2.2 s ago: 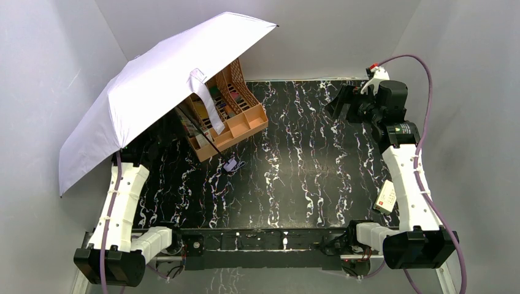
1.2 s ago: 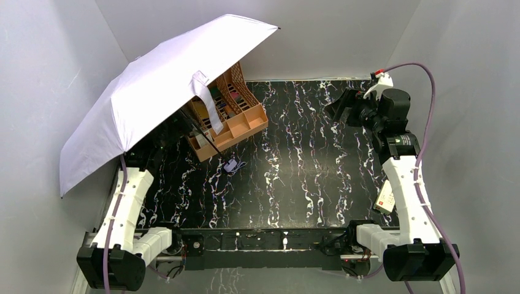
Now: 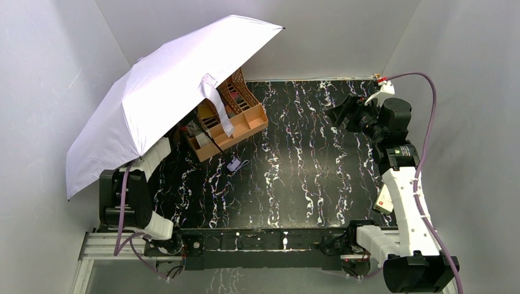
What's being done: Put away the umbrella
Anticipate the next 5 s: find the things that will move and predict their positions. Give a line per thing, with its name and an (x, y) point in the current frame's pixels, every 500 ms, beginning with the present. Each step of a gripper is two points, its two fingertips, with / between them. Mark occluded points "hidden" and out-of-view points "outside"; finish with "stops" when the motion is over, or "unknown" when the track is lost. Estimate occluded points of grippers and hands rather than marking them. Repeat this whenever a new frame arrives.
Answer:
lavender umbrella with black lining: (170, 103) (164, 98) (145, 66) (199, 58) (263, 58) (273, 65) (275, 68) (279, 66) (289, 58) (338, 58) (330, 58)
robot's left gripper: (190, 111)/(195, 106) (190, 106)/(191, 105) (181, 82)/(182, 81) (203, 54)/(205, 54) (261, 75)/(263, 75) (281, 91)/(282, 92) (283, 94)/(285, 95) (284, 96)/(285, 96) (276, 102)/(283, 104) (273, 99)/(285, 105) (294, 110)/(295, 111)
robot's right gripper: (328, 110)/(345, 113) (327, 111)/(344, 113) (321, 112)/(339, 113) (312, 103)/(327, 102) (276, 86)/(289, 85) (278, 52)/(287, 52) (271, 50)/(277, 51) (266, 50)/(269, 51) (266, 49)/(266, 49) (295, 37)/(295, 37) (305, 38)/(305, 38)

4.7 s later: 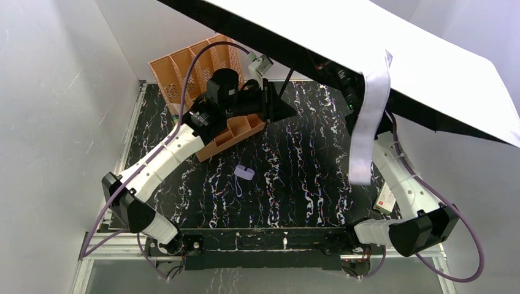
lavender umbrella with black lining: (341, 58) (322, 57) (298, 61) (309, 55) (302, 52) (298, 59) (310, 66) (317, 69) (315, 74) (311, 79) (307, 83)
robot's left gripper: (293, 109)/(296, 111) (289, 109)/(298, 114) (300, 96)/(305, 100) (307, 96)/(308, 97) (297, 97)/(299, 98) (292, 98)/(294, 99) (290, 99)/(292, 100) (290, 102)/(292, 103) (292, 122)/(294, 122) stops
robot's right gripper: (304, 37)/(304, 37) (299, 45)/(299, 45) (300, 40)/(300, 40) (304, 40)/(303, 41) (304, 52)/(313, 56) (304, 61)/(317, 64) (307, 72)/(322, 74) (316, 62)/(327, 70) (318, 75)/(329, 85) (300, 76)/(311, 83) (299, 62)/(310, 69)

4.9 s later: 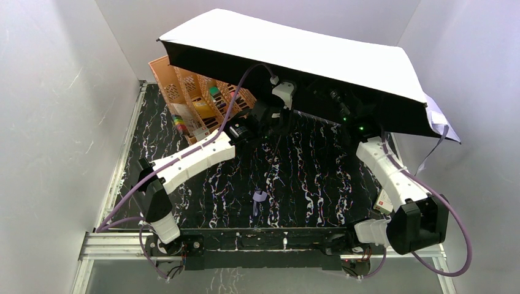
lavender umbrella with black lining: (307, 84) (307, 80) (308, 80) (316, 90) (326, 99) (329, 99) (329, 97) (328, 96) (327, 97) (328, 108) (328, 107)
robot's left gripper: (293, 120)/(295, 121) (293, 119)/(295, 119) (294, 118)/(296, 119) (294, 120)/(296, 120) (302, 123)/(304, 124) (300, 129)/(302, 130) (288, 129)/(301, 136) (273, 160)/(288, 168) (284, 166)/(285, 166) (297, 139)/(299, 140) (273, 150)/(292, 160)
robot's right gripper: (300, 69)/(310, 75) (299, 59)/(309, 65) (300, 55)/(307, 60) (302, 63)/(304, 64) (315, 82)/(317, 83) (314, 92)/(315, 94) (313, 94)/(314, 96) (317, 87)/(318, 89) (314, 90)/(315, 92) (304, 112)/(306, 114) (313, 105)/(315, 107)

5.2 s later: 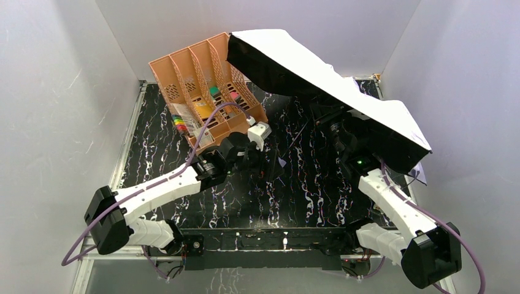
lavender umbrella with black lining: (327, 104) (327, 104) (327, 104) (328, 103) (324, 115) (329, 120) (328, 116) (319, 117) (322, 103) (328, 96) (317, 117)
robot's left gripper: (266, 160)/(284, 170) (275, 159)/(287, 167) (279, 160)/(289, 168) (282, 163)/(286, 167) (296, 137)/(302, 140) (304, 133)/(309, 136) (302, 132)/(309, 135) (287, 151)/(294, 154) (290, 139)/(298, 142) (293, 149)/(302, 152) (283, 166)/(290, 168)
robot's right gripper: (314, 105)/(316, 107) (314, 105)/(315, 107) (315, 104)/(316, 106) (315, 104)/(317, 106) (297, 117)/(299, 119) (305, 119)/(307, 121) (300, 115)/(302, 116) (286, 136)/(287, 138) (288, 122)/(291, 124) (289, 130)/(290, 132) (282, 151)/(284, 153)

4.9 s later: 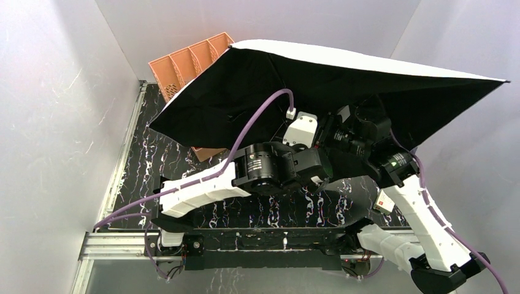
lavender umbrella with black lining: (321, 110) (306, 137) (310, 146) (315, 152) (307, 142) (299, 135) (294, 149) stops
robot's left gripper: (290, 157)/(299, 160) (282, 171)/(289, 173) (278, 179)/(285, 181) (285, 178)/(291, 180) (276, 170)/(282, 171) (278, 171)/(284, 172) (277, 180)/(283, 181) (267, 185)/(282, 190) (266, 190)/(280, 196) (256, 153)/(271, 159) (240, 89)/(265, 93)
robot's right gripper: (286, 139)/(287, 141) (284, 158)/(286, 160) (295, 161)/(301, 167) (307, 172)/(315, 180) (309, 177)/(319, 186) (321, 159)/(330, 164) (315, 131)/(321, 132) (307, 146)/(311, 147) (303, 152)/(307, 153) (309, 110)/(313, 109) (302, 125)/(305, 126)

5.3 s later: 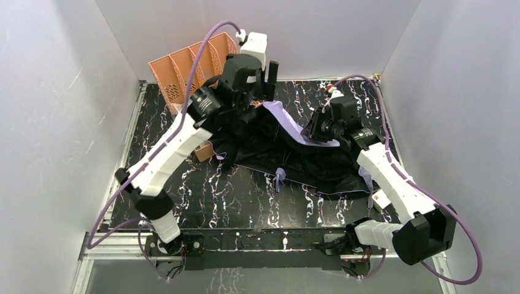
lavender umbrella with black lining: (294, 151) (295, 155) (295, 158) (297, 158) (299, 158) (300, 158) (300, 159) (296, 163) (291, 164) stops
robot's left gripper: (245, 77)/(270, 81) (255, 129)/(273, 136) (268, 145)/(284, 149) (275, 155)/(291, 160) (249, 123)/(267, 126) (242, 134)/(258, 137) (253, 147)/(267, 151) (275, 159)/(286, 162) (276, 153)/(289, 157) (248, 128)/(258, 130) (245, 144)/(246, 144)
robot's right gripper: (302, 132)/(305, 132) (309, 149)/(312, 149) (305, 158)/(309, 159) (303, 153)/(312, 155) (347, 129)/(359, 134) (371, 144)/(371, 144) (352, 162)/(352, 162) (320, 163)/(320, 163) (321, 154)/(321, 154) (344, 157)/(344, 157) (339, 167)/(339, 167)

